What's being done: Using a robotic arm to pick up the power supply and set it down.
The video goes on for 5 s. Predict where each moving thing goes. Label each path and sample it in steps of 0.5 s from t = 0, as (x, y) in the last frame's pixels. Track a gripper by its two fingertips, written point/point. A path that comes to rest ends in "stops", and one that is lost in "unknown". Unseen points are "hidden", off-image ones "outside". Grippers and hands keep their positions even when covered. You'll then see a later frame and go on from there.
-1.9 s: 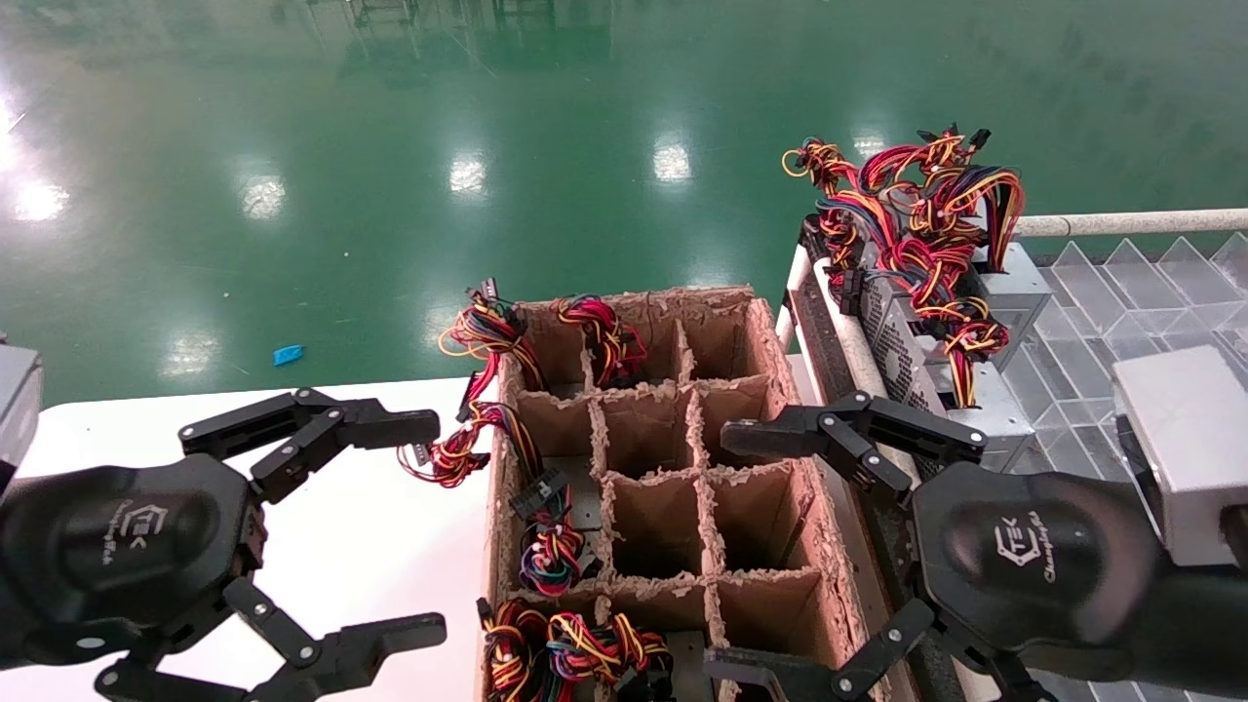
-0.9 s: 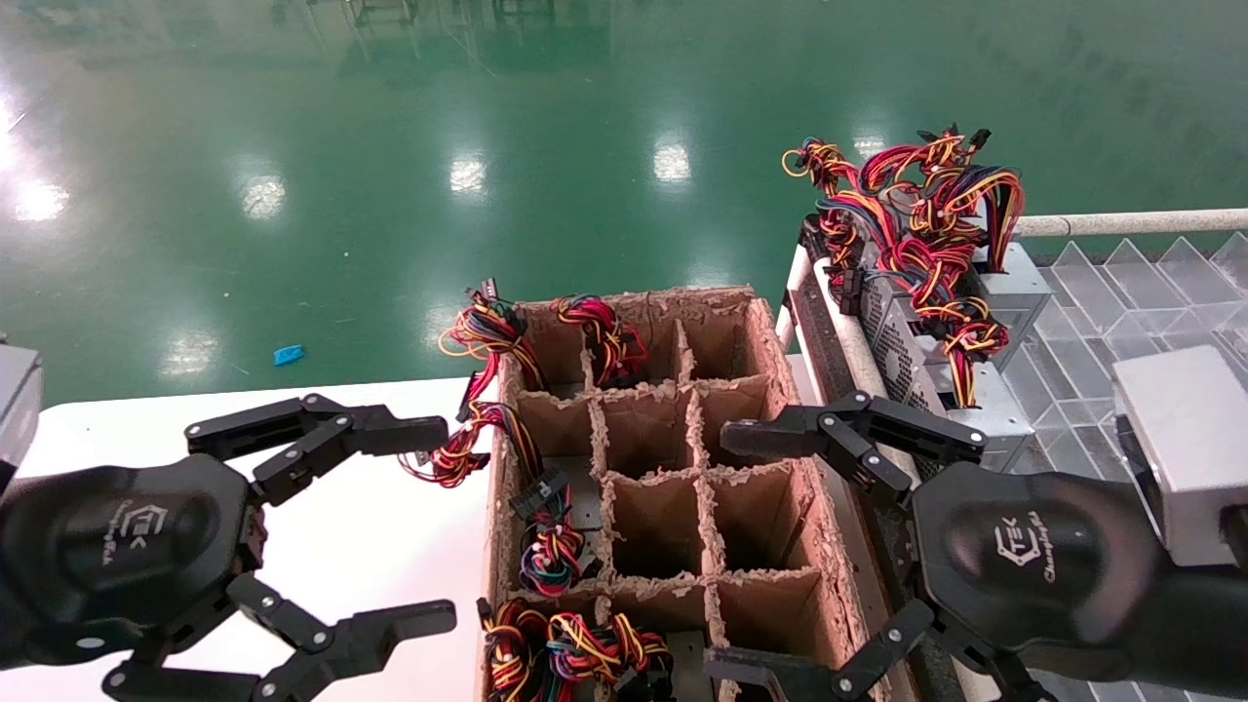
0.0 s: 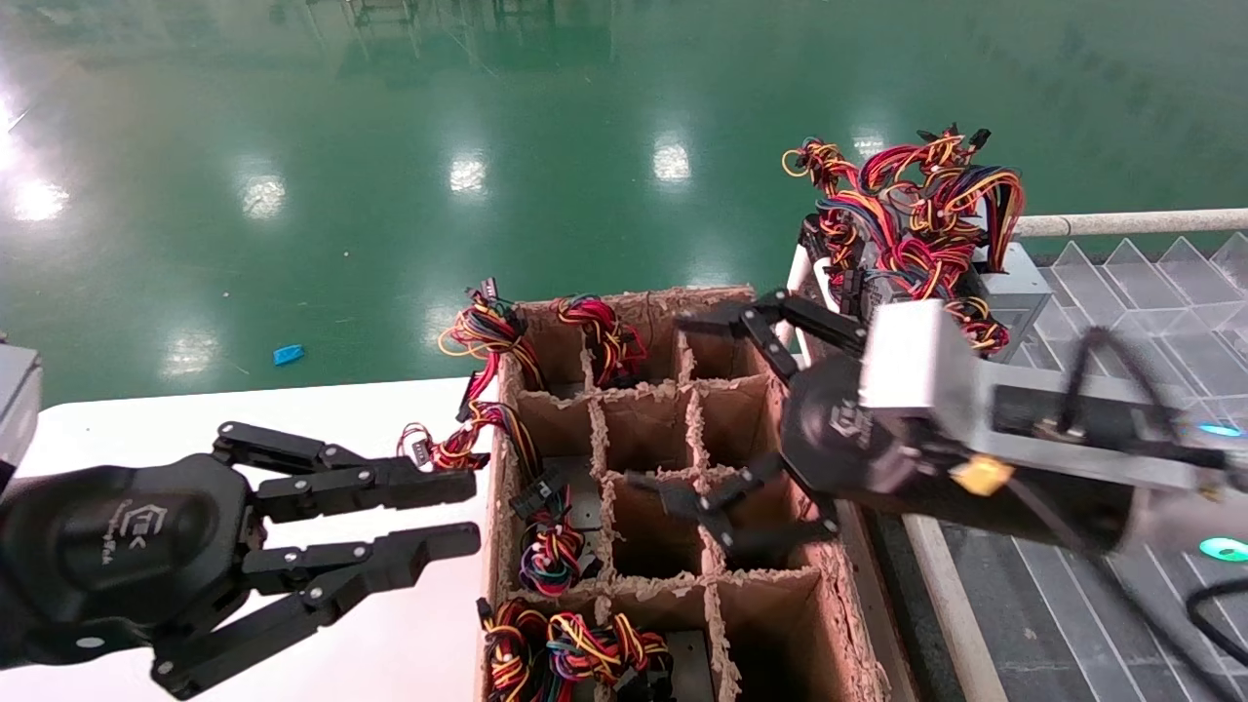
grey power supply with coloured cables: (624, 367) (624, 367) (624, 367) (624, 367) (624, 367) (625, 367) (626, 361) (628, 345) (647, 275) (706, 141) (852, 161)
robot's left gripper: (476, 550)/(473, 484) (479, 523)/(478, 508) stops
robot's right gripper: (667, 487)/(698, 367) (635, 401)/(667, 305) (614, 367)/(647, 285) (595, 361)/(628, 288) (587, 354)/(615, 294) (593, 352)/(607, 319) (596, 332)/(600, 319) (593, 272)/(595, 262) (629, 140)/(630, 128) outside outside

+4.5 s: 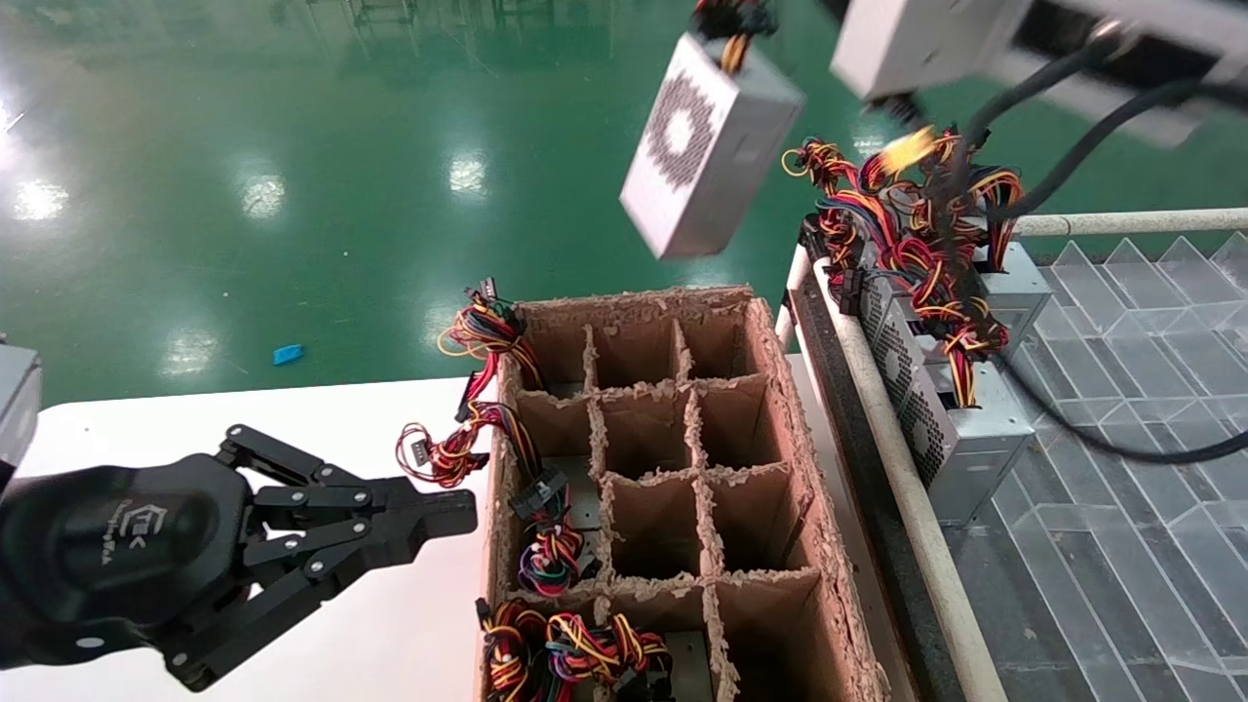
grey power supply with coloured cables: (710, 133) (862, 163) (1014, 194) (1166, 224) (1142, 289) (1116, 321) (1092, 342) (1082, 348) (1049, 358) (1022, 364) (1017, 364)
robot's right gripper: outside outside outside outside outside (1245, 169)/outside (1219, 201)/(1226, 190) (1186, 217)/(1192, 207) (1095, 243)/(1099, 234) (1035, 260)/(1038, 251) (1021, 272)/(1029, 250)

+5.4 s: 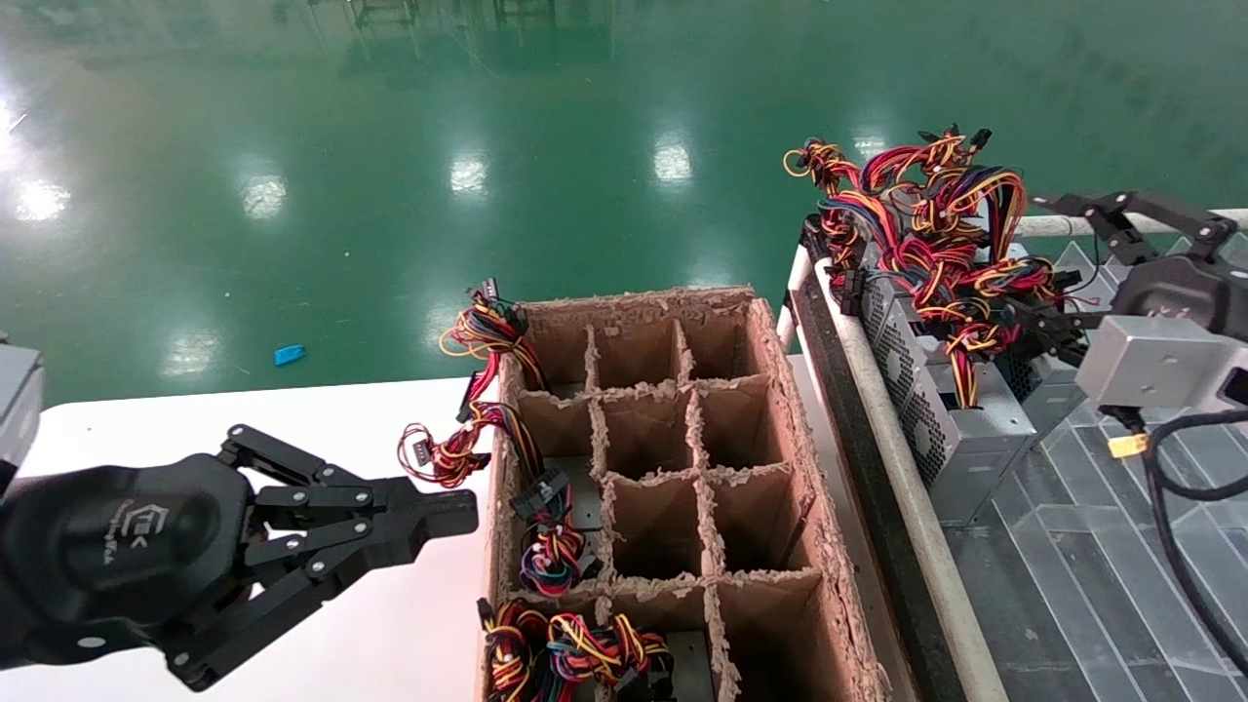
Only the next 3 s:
robot's left gripper: (479, 520)/(478, 511) (479, 520)/(478, 511) (479, 520)/(478, 511) (479, 520)/(478, 511) (479, 520)/(478, 511) (479, 530)/(477, 502) (472, 567)/(468, 471)
robot's right gripper: (1023, 296)/(1042, 246) (1032, 353)/(1057, 271) (1013, 353)/(1054, 253) (963, 333)/(1020, 222) (886, 395)/(933, 281) (823, 472)/(857, 346) (776, 572)/(795, 423)

